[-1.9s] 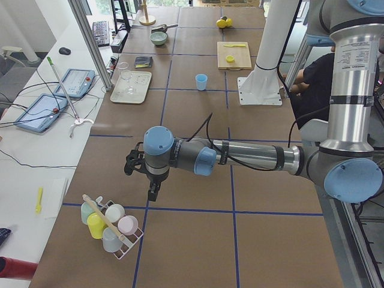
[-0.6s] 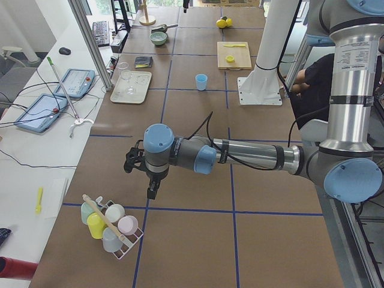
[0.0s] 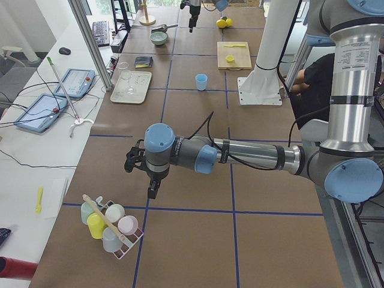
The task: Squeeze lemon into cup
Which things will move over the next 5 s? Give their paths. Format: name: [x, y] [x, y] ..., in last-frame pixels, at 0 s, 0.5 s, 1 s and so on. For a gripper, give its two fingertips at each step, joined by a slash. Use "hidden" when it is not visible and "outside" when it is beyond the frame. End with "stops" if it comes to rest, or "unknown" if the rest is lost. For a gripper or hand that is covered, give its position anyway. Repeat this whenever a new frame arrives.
yellow lemon slice: [230, 58] [230, 58] [230, 58] [230, 58] [230, 58] [230, 58] [230, 58] [230, 58] [230, 58] [229, 57] [225, 51]
robot's right gripper: [192, 33]/[195, 27] [209, 48]/[212, 42] [222, 55]/[224, 49] [228, 58]/[229, 51] [230, 60]/[231, 53] [230, 63]/[231, 56] [230, 63]/[231, 56] [230, 63]/[231, 57] [230, 62]/[231, 57] [230, 59]/[231, 56] [229, 56]/[230, 53]

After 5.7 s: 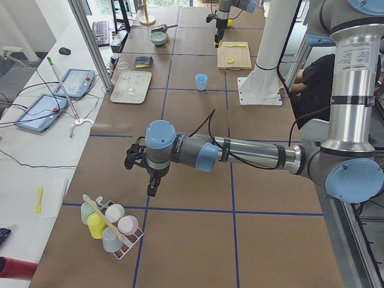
yellow lemon slice: [220, 44] [209, 52] [203, 64] hidden hidden hidden hidden hidden hidden hidden hidden
robot's left gripper: [153, 192]/[160, 172] [153, 193]/[160, 172] [154, 193]/[160, 173] [154, 194]/[160, 173] [154, 194]/[160, 173] [154, 194]/[160, 174] [154, 187]/[161, 168] [164, 164]/[168, 147] [171, 143]/[172, 127] [176, 149]/[179, 135] [180, 156]/[183, 142]
robot's right gripper: [217, 48]/[219, 46] [205, 54]/[208, 51] [198, 71]/[201, 68] [200, 77]/[202, 73] [201, 78]/[204, 74] [200, 77]/[205, 70] [195, 67]/[199, 60] [183, 45]/[186, 38] [181, 29]/[182, 23] [181, 16]/[182, 12] [181, 11]/[181, 7]

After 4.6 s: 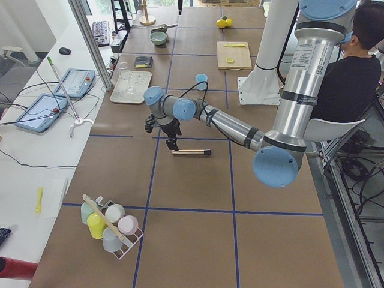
robot's left gripper: [177, 150]/[180, 136] [181, 156]/[184, 142] [183, 156]/[187, 143] [183, 159]/[187, 145] [184, 161]/[187, 148] [184, 160]/[186, 146] [183, 158]/[186, 144] [183, 158]/[186, 145] [183, 157]/[185, 144] [183, 155]/[184, 142] [182, 157]/[183, 145]
robot's right gripper: [181, 15]/[182, 11] [181, 11]/[181, 7] [180, 9]/[180, 5] [180, 9]/[180, 5] stops

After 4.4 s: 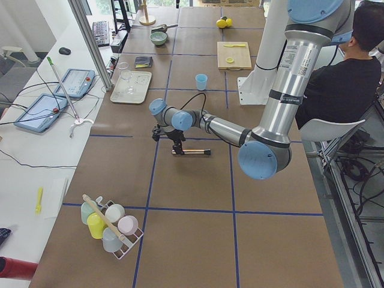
steel muddler with black tip: [191, 152] [191, 152] [191, 152] [191, 152] [191, 153] [191, 153] [191, 153] [188, 143] [182, 115] [175, 88] [173, 68]
robot's left gripper: [183, 155]/[184, 142] [182, 157]/[184, 144] [181, 159]/[183, 146] [181, 159]/[183, 147] [182, 158]/[184, 146] [183, 159]/[185, 150] [184, 158]/[185, 152] [183, 151]/[184, 147] [177, 118]/[178, 114] [164, 85]/[167, 82] [167, 62]/[169, 59]

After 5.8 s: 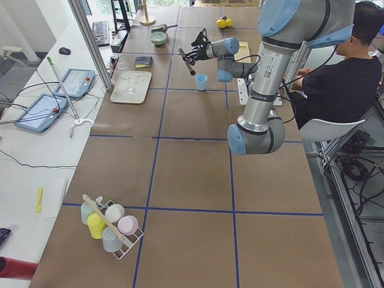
steel muddler with black tip: [187, 61] [194, 63] [195, 67] [195, 71] [194, 71] [191, 63] [182, 74] [173, 91] [171, 111] [177, 131] [183, 151]
robot's left gripper: [183, 60]/[185, 57] [190, 62]/[192, 58] [193, 63]/[195, 60] [193, 69]/[195, 66] [193, 72]/[194, 68] [189, 62]/[191, 58] [173, 61]/[176, 58] [163, 85]/[165, 81] [165, 116]/[167, 112] [174, 142]/[176, 138] [176, 153]/[177, 149]

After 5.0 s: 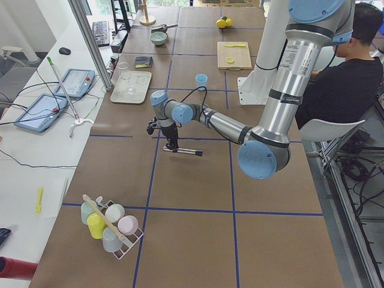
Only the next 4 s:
robot's left gripper: [176, 152]/[177, 149] [176, 156]/[178, 151] [170, 154]/[174, 142] [147, 156]/[155, 142] [145, 195]/[154, 177] [151, 211]/[160, 190] [156, 206]/[162, 184] stops

